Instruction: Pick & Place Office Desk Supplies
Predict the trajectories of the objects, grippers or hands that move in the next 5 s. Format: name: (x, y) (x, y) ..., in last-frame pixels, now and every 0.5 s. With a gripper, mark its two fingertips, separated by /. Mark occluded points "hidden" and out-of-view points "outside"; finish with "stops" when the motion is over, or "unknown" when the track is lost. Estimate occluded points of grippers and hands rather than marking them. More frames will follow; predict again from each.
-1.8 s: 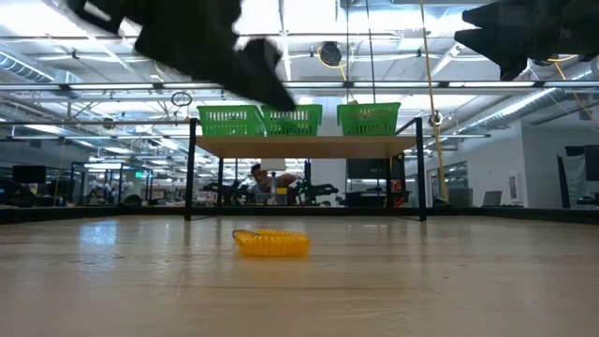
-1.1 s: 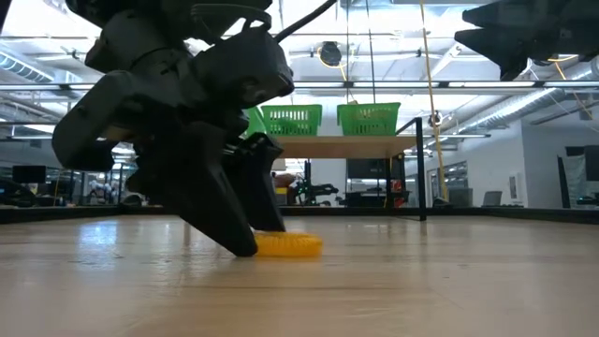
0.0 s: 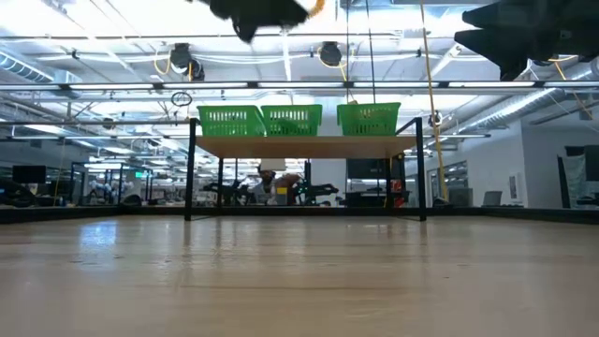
yellow coiled wristband: (307, 2) (260, 18) (246, 59) (232, 119) stops
robot's left gripper: (308, 20)/(308, 19) (267, 32)/(268, 31) (244, 81)/(248, 79) (244, 91)/(256, 85) (227, 38)/(233, 13) (162, 26)/outside (156, 57)/(137, 31) (156, 96)/(145, 77) (157, 96)/(146, 88) stops
robot's right gripper: (461, 19)/(455, 36) (461, 19)/(455, 36) (462, 19)/(455, 36) (462, 19)/(455, 36) (461, 20)/(455, 36) (461, 20)/(455, 37) (470, 24)/(465, 38) (488, 55)/(478, 70) (489, 61)/(479, 76) stops

